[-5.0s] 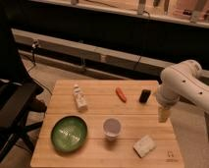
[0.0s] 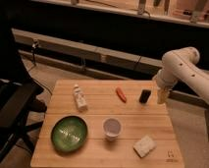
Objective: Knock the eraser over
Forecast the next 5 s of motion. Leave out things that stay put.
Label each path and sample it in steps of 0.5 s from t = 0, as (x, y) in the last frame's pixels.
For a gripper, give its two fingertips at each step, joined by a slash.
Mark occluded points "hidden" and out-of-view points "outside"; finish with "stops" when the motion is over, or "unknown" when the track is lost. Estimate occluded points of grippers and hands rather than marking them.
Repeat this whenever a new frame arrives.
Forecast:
robot's right gripper: (160, 103)/(155, 82) (159, 101)/(154, 81) (158, 101)/(153, 80) (158, 100)/(153, 80) (157, 100)/(153, 80) (158, 97)/(157, 87) (161, 92)/(161, 90) (163, 91)/(163, 90) (158, 90)/(158, 89) (156, 90)/(156, 89) (155, 89)/(155, 87)

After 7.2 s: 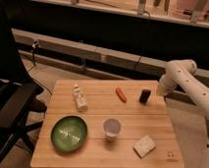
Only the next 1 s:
robot's right gripper: (159, 96)/(158, 95) (153, 94)/(153, 92) (150, 93)/(150, 92)

